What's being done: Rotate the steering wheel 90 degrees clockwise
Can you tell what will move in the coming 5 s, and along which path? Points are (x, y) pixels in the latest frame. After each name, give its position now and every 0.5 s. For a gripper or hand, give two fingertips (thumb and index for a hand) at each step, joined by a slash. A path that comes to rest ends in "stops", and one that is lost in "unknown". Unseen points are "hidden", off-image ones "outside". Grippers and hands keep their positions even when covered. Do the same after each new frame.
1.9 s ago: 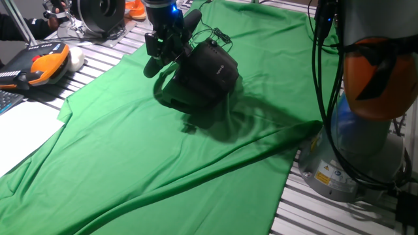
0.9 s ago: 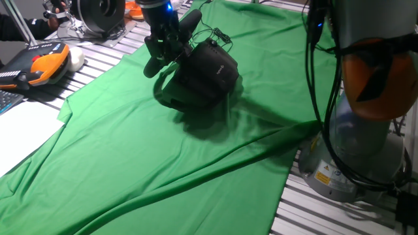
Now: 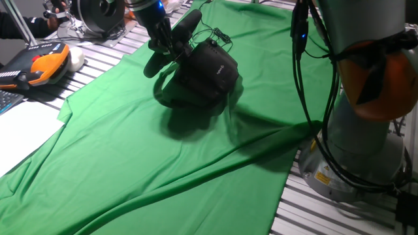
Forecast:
human hand: (57, 10)/(63, 4) (57, 10)/(63, 4) (57, 10)/(63, 4) (55, 8)/(62, 5) (53, 4)/(60, 6) (46, 1)/(55, 8) (43, 2)/(52, 8) (47, 8)/(54, 16) (41, 3)/(50, 10) (43, 1)/(50, 1) outside
gripper: (171, 58)/(172, 57) (172, 58)/(172, 58) (172, 58)/(172, 58) (172, 58)/(172, 58) (172, 58)/(172, 58) (172, 58)/(172, 58) (172, 58)/(172, 58) (171, 58)/(171, 58) (169, 48)/(169, 48) (167, 24)/(167, 24) outside

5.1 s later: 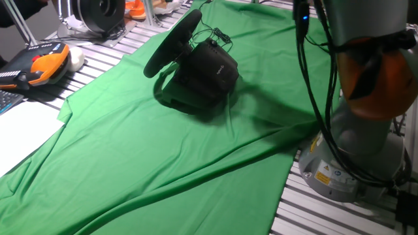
human hand: outside outside (51, 1)/(57, 1) (53, 2)/(60, 1) outside outside outside outside outside (60, 1)/(65, 1) (61, 1)/(66, 2)
gripper: (171, 1)/outside (171, 9)/outside (172, 11)/(178, 2) (175, 16)/(182, 7) (172, 17)/(182, 10) (176, 9)/(181, 6) (178, 5)/(178, 5) (177, 11)/(182, 9) (172, 11)/(188, 8) (169, 11)/(193, 9) (173, 17)/(196, 18)

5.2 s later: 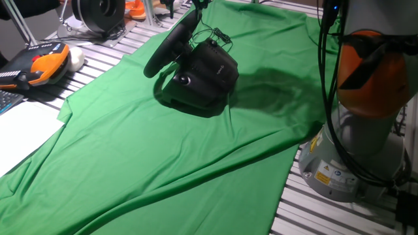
human hand: (61, 1)/(67, 2) (61, 1)/(67, 3) (61, 2)/(67, 3) (61, 2)/(67, 4) (60, 4)/(66, 6) (59, 5)/(66, 8) (58, 5)/(65, 8) (56, 5)/(64, 9) (55, 6)/(63, 10) (52, 6)/(63, 11) (49, 7)/(61, 11)
gripper: (173, 17)/(196, 19) (176, 20)/(192, 23) (177, 22)/(191, 27) (179, 24)/(188, 28) (177, 30)/(186, 34) (177, 35)/(186, 39) (174, 35)/(182, 40) (173, 37)/(182, 42) (172, 41)/(181, 46) (170, 43)/(178, 48) (167, 46)/(176, 51)

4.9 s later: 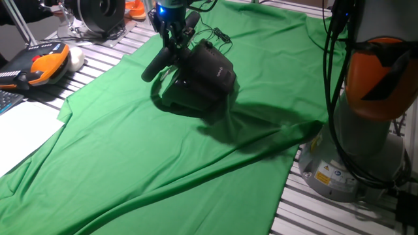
human hand: (50, 7)/(61, 11) (48, 7)/(61, 13) (47, 7)/(61, 14) stops
gripper: (167, 45)/(176, 51) (166, 48)/(174, 53) (163, 50)/(172, 55) (163, 51)/(171, 56) (162, 53)/(170, 59) (161, 55)/(169, 61) (160, 57)/(168, 62) (159, 59)/(167, 65) (158, 62)/(166, 67) stops

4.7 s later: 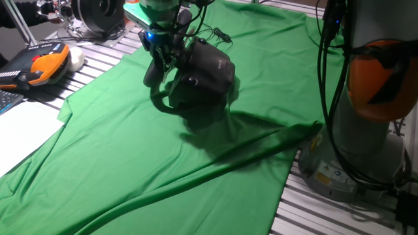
human hand: (46, 11)/(59, 20) (46, 9)/(58, 15) (47, 7)/(57, 11) (48, 7)/(57, 10) (48, 6)/(57, 8) (47, 5)/(57, 8) (47, 5)/(57, 7) (46, 5)/(56, 7) (45, 6)/(56, 9) (44, 6)/(55, 11) (42, 7)/(54, 12)
gripper: (157, 63)/(165, 68) (157, 63)/(165, 68) (157, 63)/(166, 68) (157, 63)/(166, 68) (157, 63)/(166, 68) (157, 64)/(166, 68) (157, 64)/(166, 68) (156, 66)/(165, 70) (155, 70)/(164, 75) (154, 73)/(162, 79) (153, 75)/(161, 80)

